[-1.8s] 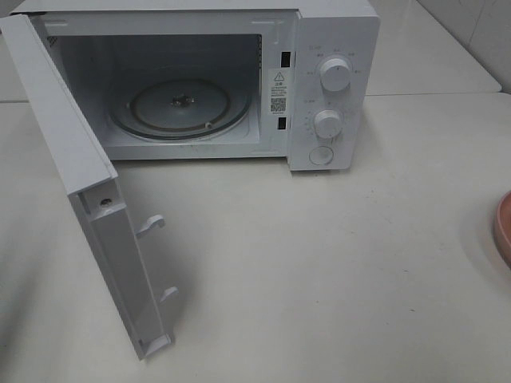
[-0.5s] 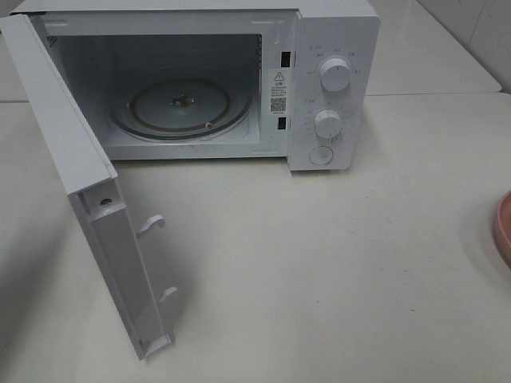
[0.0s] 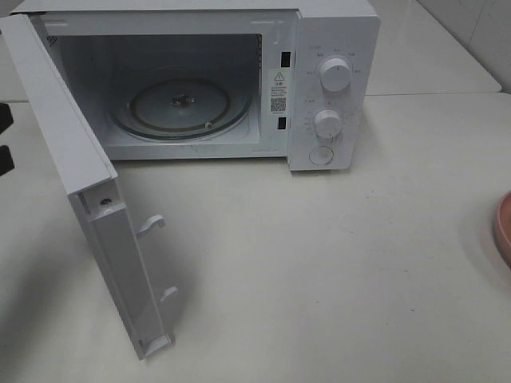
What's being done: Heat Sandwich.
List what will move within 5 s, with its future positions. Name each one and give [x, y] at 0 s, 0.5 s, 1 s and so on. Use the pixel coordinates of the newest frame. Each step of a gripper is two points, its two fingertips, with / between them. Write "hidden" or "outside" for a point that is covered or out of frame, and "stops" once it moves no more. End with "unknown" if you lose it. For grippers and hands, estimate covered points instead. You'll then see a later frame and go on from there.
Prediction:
white microwave door: [81, 176] [98, 168] [128, 148] [157, 121] [163, 109] [164, 108] [165, 104] [165, 100] stops
black robot gripper: [12, 158]/[10, 114] [63, 183]/[58, 128] [121, 170]/[104, 119] [176, 152]/[146, 104] [225, 141]/[183, 90] [239, 147]/[194, 88] [248, 145]/[203, 85] [266, 133]/[216, 78] [266, 130]/[215, 77] [253, 114]/[205, 73] [260, 105]/[216, 74]

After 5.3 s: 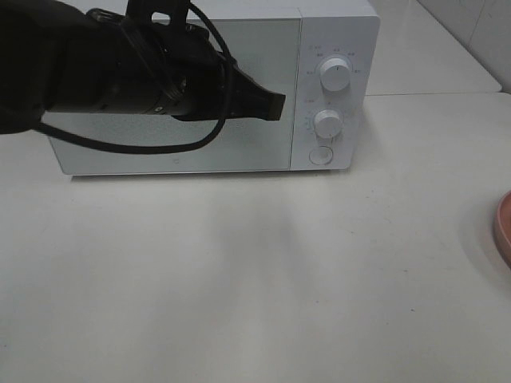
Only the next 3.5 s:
black robot gripper: [283, 107]/[240, 80] [214, 150]/[189, 112] [173, 176]/[158, 132] outside outside outside outside outside

